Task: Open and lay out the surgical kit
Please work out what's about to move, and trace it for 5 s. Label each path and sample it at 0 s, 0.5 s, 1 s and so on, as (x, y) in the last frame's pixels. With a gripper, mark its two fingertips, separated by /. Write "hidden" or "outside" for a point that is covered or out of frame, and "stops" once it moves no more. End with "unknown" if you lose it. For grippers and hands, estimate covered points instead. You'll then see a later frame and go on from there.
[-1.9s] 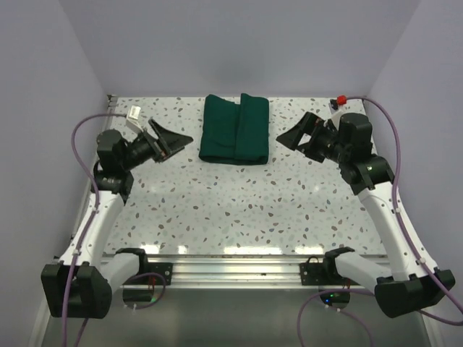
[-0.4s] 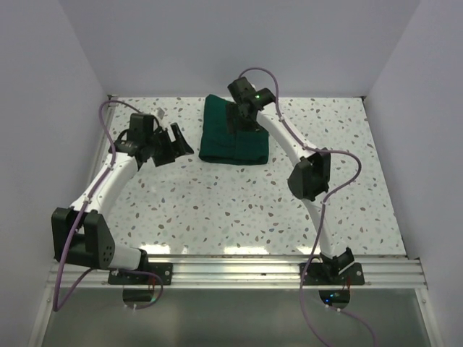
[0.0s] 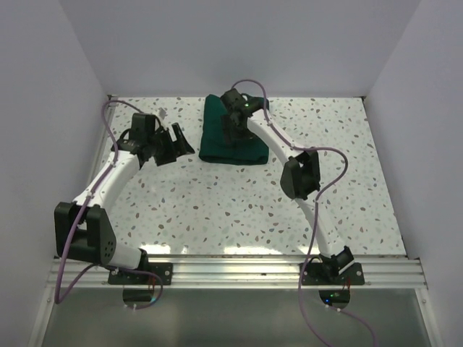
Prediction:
dark green surgical cloth: (234, 130) (234, 130) (239, 131) (249, 132) (253, 132) (253, 132) (252, 133) (239, 134) (231, 136) stops
robot's left gripper: (176, 159)/(193, 151) (176, 161)/(194, 154) (178, 159)/(195, 152) (186, 141)/(205, 137) (229, 129)/(248, 130) (229, 137)/(246, 139) (230, 138)/(230, 138) (173, 119)/(189, 113) (138, 156)/(159, 145) (134, 163)/(157, 153) (140, 167)/(163, 159)
robot's right gripper: (232, 144)/(252, 140) (244, 143)/(244, 143) (272, 132)/(272, 132) (285, 157)/(307, 157) (294, 146)/(318, 148) (293, 153)/(318, 156) (291, 154)/(316, 157) (289, 148)/(314, 151) (279, 121)/(303, 124) (284, 108)/(304, 115) (283, 116)/(300, 123)

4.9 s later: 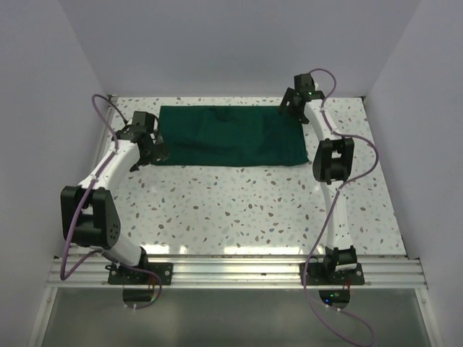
dark green surgical cloth: (230, 136) (230, 136) (230, 135) (230, 136) (230, 136) (229, 136) (228, 137) (234, 151) (242, 162) (247, 168) (247, 168)
steel instrument tray: hidden hidden hidden hidden hidden hidden (234, 129) (236, 133) (239, 137) stops
slim steel scalpel handle: hidden hidden hidden hidden hidden hidden (243, 130) (247, 135) (250, 138) stops
robot's left gripper: (139, 168)/(162, 159) (143, 162)/(166, 154) (149, 162)/(172, 155) (150, 162)/(173, 155) (150, 165)/(173, 158) (147, 164)/(171, 158) (148, 146)/(173, 139) (151, 148)/(175, 141) (151, 170)/(175, 162) (161, 194)/(183, 185) (166, 186)/(185, 177)
robot's right gripper: (282, 114)/(299, 121) (287, 116)/(300, 123) (291, 119)/(295, 121) (292, 121)/(295, 123) (289, 124)/(289, 124) (288, 127)/(288, 127) (270, 153)/(270, 153) (308, 203)/(308, 203) (304, 207)/(330, 211) (296, 186)/(323, 188) (294, 183)/(321, 182)

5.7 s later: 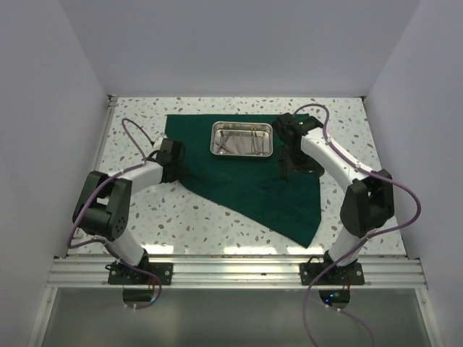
dark green surgical cloth: (247, 168) (247, 168) (245, 172) (239, 181) (237, 183) stops
steel instrument tray: (242, 139) (242, 140) (241, 140) (240, 140) (240, 140) (241, 140) (242, 140) (248, 132) (267, 131) (275, 130) (282, 128)
slim steel scalpel handle: (252, 140) (252, 141) (252, 141) (251, 142) (251, 142) (251, 142) (252, 142) (259, 135) (278, 133) (285, 132) (293, 132)
thin steel instrument: (238, 144) (238, 145) (238, 145) (237, 145) (237, 145) (237, 145) (238, 145) (243, 136) (262, 134) (270, 134) (278, 132)
robot's left gripper: (179, 176)/(181, 175) (173, 170)/(177, 168) (168, 188)/(168, 188) (149, 227)/(167, 222) (154, 185)/(180, 177) (170, 165)/(192, 160) (173, 160)/(194, 155) (171, 163)/(191, 158) (171, 163)/(191, 158) (170, 164)/(191, 159) (168, 168)/(189, 163)
robot's right gripper: (290, 179)/(317, 178) (288, 179)/(313, 177) (282, 180)/(308, 178) (281, 179)/(306, 177) (291, 159)/(315, 163) (274, 136)/(293, 142) (269, 142)/(275, 144) (278, 137)/(278, 137) (297, 135)/(297, 135) (307, 132)/(327, 135) (304, 120)/(326, 125)

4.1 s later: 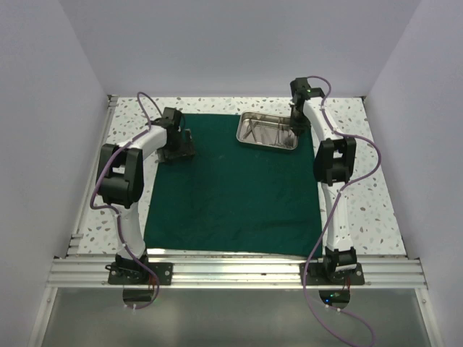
steel instrument tray: (268, 131) (276, 129) (283, 128) stops
slim steel scalpel handle: (279, 133) (286, 132) (294, 132) (294, 132) (294, 132) (294, 132) (294, 132) (294, 132) (294, 132) (291, 132) (289, 133)
thin steel instrument: (263, 134) (271, 133) (279, 132) stops
robot's left gripper: (171, 163)/(191, 158) (170, 164)/(191, 159) (167, 168)/(188, 163) (162, 173)/(184, 168) (161, 180)/(183, 175) (161, 181)/(182, 176) (159, 181)/(181, 176) (160, 177)/(182, 173) (164, 177)/(186, 173) stops
robot's right gripper: (298, 135)/(299, 135) (309, 131)/(331, 135) (303, 114)/(325, 120) (275, 117)/(287, 119) (286, 124)/(292, 125) (285, 133)/(291, 133) (283, 129)/(290, 130) (289, 125)/(296, 126) (287, 124)/(294, 126) (286, 124)/(290, 125) (287, 127)/(287, 127)

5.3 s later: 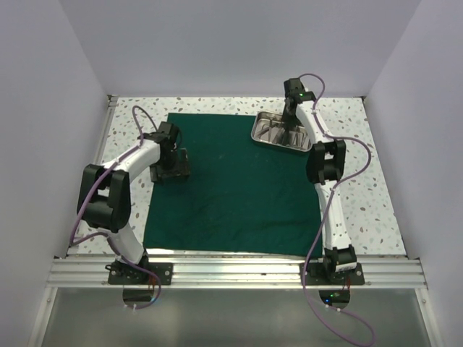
slim steel scalpel handle: (289, 134) (292, 136) (282, 148) (240, 210) (236, 216) stops
robot's left gripper: (163, 183)/(185, 179) (164, 179)/(186, 175) (163, 178)/(185, 174) (165, 172)/(187, 167) (165, 172)/(187, 167) (164, 172)/(186, 167) (163, 176)/(186, 171) (165, 184)/(187, 180) stops
robot's right gripper: (288, 128)/(288, 128) (295, 126)/(295, 126) (293, 118)/(293, 118) (241, 197)/(241, 197) (237, 199)/(237, 199) (222, 162)/(242, 162) (271, 126)/(286, 129) (279, 126)/(292, 129) (286, 126)/(296, 129) (284, 124)/(292, 127) (284, 127)/(290, 129)

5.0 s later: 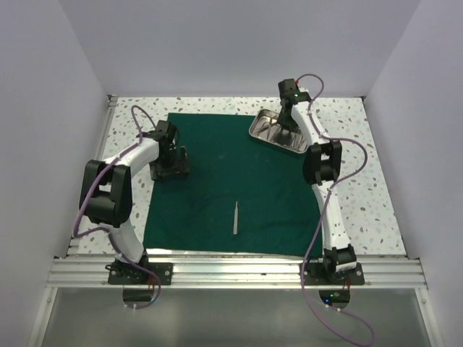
thin steel instrument: (276, 133) (276, 134) (276, 134) (276, 134) (276, 134) (276, 134) (277, 134) (281, 133) (284, 132) (288, 125) (290, 121)
robot's right gripper: (284, 127)/(290, 129) (290, 130)/(291, 130) (291, 130)/(291, 130) (290, 109)/(290, 109) (266, 123)/(277, 125) (279, 129)/(289, 131) (282, 125)/(292, 128) (287, 125)/(288, 125) (288, 125)/(288, 125) (293, 112)/(293, 112) (291, 109)/(291, 109)

